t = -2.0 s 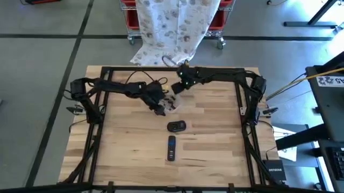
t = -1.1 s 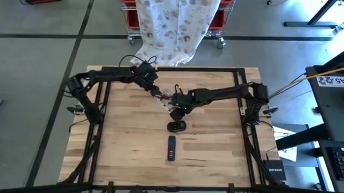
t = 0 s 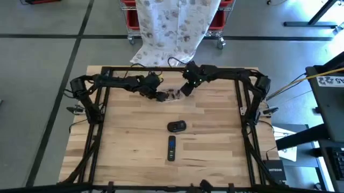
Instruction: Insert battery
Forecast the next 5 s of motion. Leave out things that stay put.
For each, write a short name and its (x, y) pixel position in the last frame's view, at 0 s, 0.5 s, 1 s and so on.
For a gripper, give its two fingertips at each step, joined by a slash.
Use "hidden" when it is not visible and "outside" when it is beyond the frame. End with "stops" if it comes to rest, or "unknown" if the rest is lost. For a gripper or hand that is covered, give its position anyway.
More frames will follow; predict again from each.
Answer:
clear plastic battery container: (172, 95) (171, 95) (172, 95) (173, 95) (173, 97) (174, 89) (173, 90) (172, 86) (172, 85) (172, 84) (172, 81)
left gripper: (166, 98)/(168, 95) (159, 89)/(161, 86) (161, 94)/(164, 90) (162, 99)/(164, 96) (162, 95)/(164, 94) (165, 92)/(167, 90) (165, 93)/(167, 91) (164, 93)/(166, 91) (163, 94)/(165, 91) (163, 93)/(164, 91) (162, 90)/(164, 88)
right gripper: (179, 91)/(182, 94) (184, 92)/(187, 95) (184, 93)/(187, 96) (186, 92)/(189, 95) (186, 92)/(189, 95) (183, 90)/(185, 92) (179, 90)/(182, 93) (172, 92)/(174, 98) (169, 92)/(171, 99) (167, 92)/(170, 99) (166, 89)/(168, 96)

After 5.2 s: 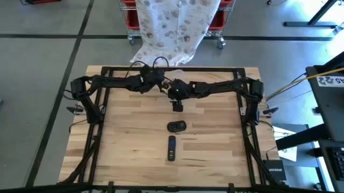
clear plastic battery container: (173, 80) (174, 80) (172, 79) (172, 78) (172, 78) (172, 79) (172, 79) (170, 84) (169, 91) (169, 94) (169, 95)
left gripper: (162, 88)/(164, 86) (163, 88)/(165, 86) (164, 87)/(166, 85) (165, 86)/(166, 84) (165, 87)/(166, 84) (165, 87)/(166, 85) (165, 87)/(167, 85) (163, 90)/(165, 88) (161, 95)/(163, 93) (160, 98)/(162, 96) (158, 99)/(161, 97)
right gripper: (166, 88)/(168, 95) (167, 86)/(168, 91) (168, 81)/(169, 85) (169, 79)/(170, 83) (170, 80)/(171, 83) (172, 80)/(173, 83) (173, 80)/(175, 83) (185, 95)/(188, 97) (196, 114)/(199, 118) (194, 122)/(197, 128) (189, 123)/(191, 129)

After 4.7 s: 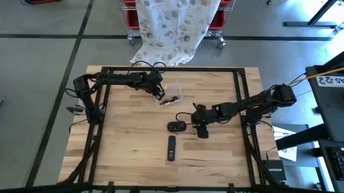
left gripper: (159, 99)/(161, 97) (157, 98)/(161, 95) (154, 95)/(160, 89) (154, 97)/(159, 92) (153, 100)/(159, 95) (153, 102)/(159, 98) stops
right gripper: (192, 123)/(194, 130) (188, 123)/(190, 128) (186, 122)/(188, 127) (186, 123)/(189, 127) (186, 123)/(189, 127) (187, 124)/(190, 127) (190, 122)/(192, 126) (191, 122)/(192, 127) (187, 124)/(188, 129) (184, 124)/(185, 129) (192, 121)/(193, 124)

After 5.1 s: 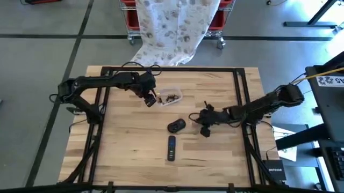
left gripper: (152, 103)/(158, 99) (152, 104)/(158, 100) (152, 104)/(158, 100) (153, 105)/(159, 100) (153, 106)/(159, 101) (152, 110)/(158, 106) (149, 125)/(155, 121) (149, 139)/(154, 134) (154, 136)/(158, 131) (158, 134)/(162, 129) (159, 132)/(161, 127)
right gripper: (194, 120)/(196, 122) (195, 119)/(196, 122) (195, 119)/(196, 123) (194, 119)/(195, 123) (192, 119)/(193, 122) (189, 118)/(191, 121) (182, 122)/(185, 125) (177, 124)/(180, 128) (175, 124)/(178, 128) (177, 125)/(180, 128) (185, 115)/(187, 119)

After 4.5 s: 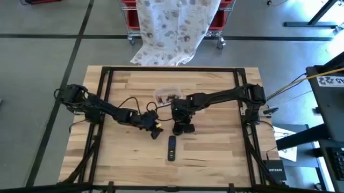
small battery: hidden hidden hidden (200, 96) hidden hidden hidden hidden (192, 109) (189, 111) (186, 113)
left gripper: (158, 134)/(162, 129) (159, 132)/(161, 127) (159, 131)/(161, 126) (160, 129)/(160, 124) (160, 129)/(160, 123) (161, 128)/(160, 123) (161, 128)/(160, 122) (160, 128)/(160, 123) (160, 129)/(160, 123) (157, 131)/(158, 125) (154, 133)/(157, 128)
right gripper: (177, 125)/(180, 128) (185, 115)/(187, 119) (192, 106)/(194, 109) (200, 96)/(200, 100) (199, 96)/(200, 100) (199, 96)/(200, 99) (198, 98)/(199, 102) (197, 103)/(197, 107) (196, 108)/(196, 113) (192, 110)/(192, 114) (188, 112)/(189, 116)

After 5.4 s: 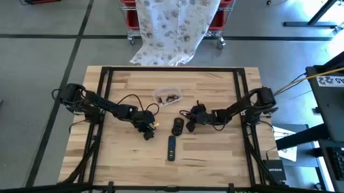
black computer mouse: (178, 127) (178, 127) (178, 127) (176, 134) (177, 139) (177, 139) (177, 139) (176, 139) (176, 139) (181, 137) (184, 137)
black remote control: (171, 148) (171, 148) (171, 148) (171, 149) (166, 154) stops
small battery: (183, 114) (186, 114) (188, 113) (188, 113) (188, 113) (188, 113) (189, 114) (189, 114) stops
left gripper: (151, 135)/(155, 129) (162, 134)/(165, 128) (175, 133)/(178, 128) (173, 138)/(179, 134) (169, 139)/(176, 136) (170, 137)/(177, 133) (173, 133)/(179, 130) (171, 135)/(178, 133) (171, 145)/(179, 142) (173, 144)/(180, 139) (174, 142)/(181, 135)
right gripper: (185, 114)/(186, 117) (187, 113)/(188, 115) (189, 112)/(189, 114) (189, 112)/(189, 114) (189, 112)/(190, 114) (189, 112)/(190, 114) (190, 112)/(190, 115) (190, 112)/(190, 115) stops

